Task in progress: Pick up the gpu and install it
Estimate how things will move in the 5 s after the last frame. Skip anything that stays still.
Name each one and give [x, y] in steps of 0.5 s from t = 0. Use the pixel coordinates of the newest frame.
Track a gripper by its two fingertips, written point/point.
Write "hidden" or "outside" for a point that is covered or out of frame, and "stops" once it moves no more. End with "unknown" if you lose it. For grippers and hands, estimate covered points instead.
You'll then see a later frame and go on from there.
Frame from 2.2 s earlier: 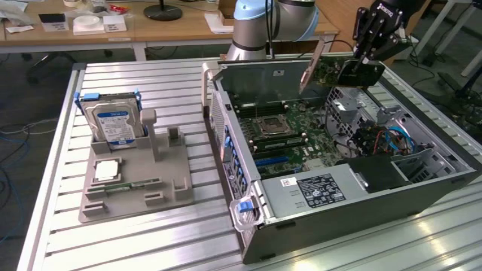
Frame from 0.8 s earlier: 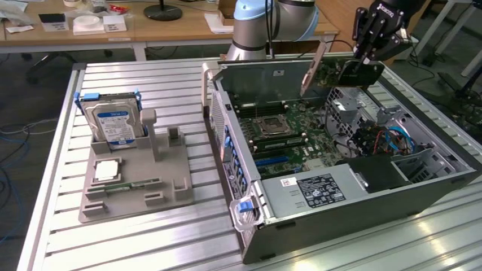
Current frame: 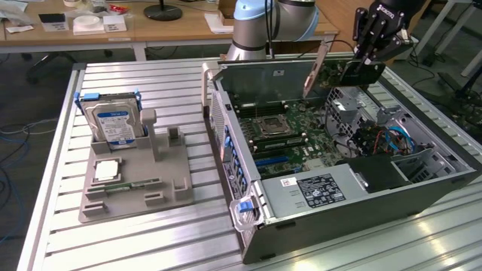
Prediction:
gripper: [355, 66]/[359, 71] [354, 66]/[358, 71] [354, 66]/[358, 71] [353, 65]/[358, 70] [352, 64]/[357, 70] [350, 66]/[354, 71] [348, 68]/[352, 73] stops

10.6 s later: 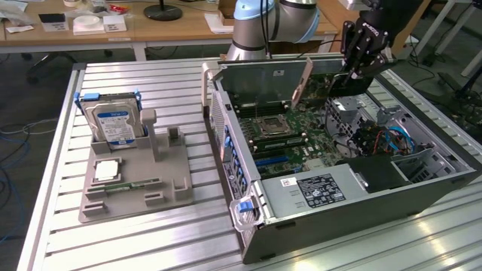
graphics card: [333, 85] [332, 85] [331, 86] [329, 87] [328, 88] [326, 90] [324, 92] [323, 93] stops
gripper: [343, 78]/[346, 83] [342, 78]/[346, 84] [341, 79]/[345, 84] [339, 79]/[343, 85] [339, 81]/[343, 86] [337, 83]/[341, 89] [334, 85]/[338, 90] [333, 87]/[336, 92] stops

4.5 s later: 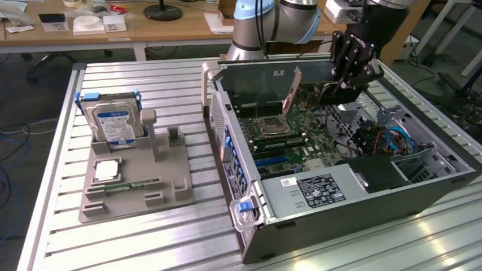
graphics card: [322, 93] [321, 95] [319, 97] [318, 99] [317, 101] [315, 102] [314, 103] [313, 103] [312, 104] [311, 106] [310, 108]
gripper: [333, 87]/[336, 92] [332, 88]/[336, 94] [331, 90]/[334, 96] [329, 92]/[333, 98] [327, 94]/[331, 99] [324, 96]/[328, 101] [324, 96]/[328, 101] [324, 97]/[327, 102] [323, 98]/[327, 103] [321, 98]/[324, 104] [320, 100]/[323, 106]

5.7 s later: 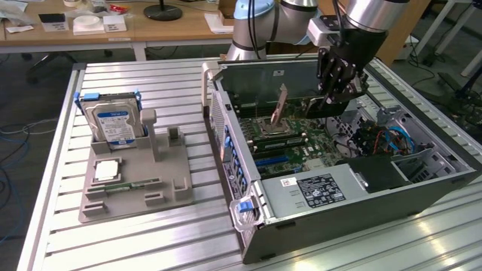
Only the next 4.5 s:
graphics card: [310, 108] [309, 108] [308, 109] [307, 110] [305, 112] [303, 114] [300, 115] stops
gripper: [320, 101]/[323, 107] [319, 102]/[323, 107] [319, 102]/[322, 108] [317, 102]/[320, 108] [316, 104]/[319, 110] [314, 106]/[317, 112] [312, 108]/[315, 114] stops

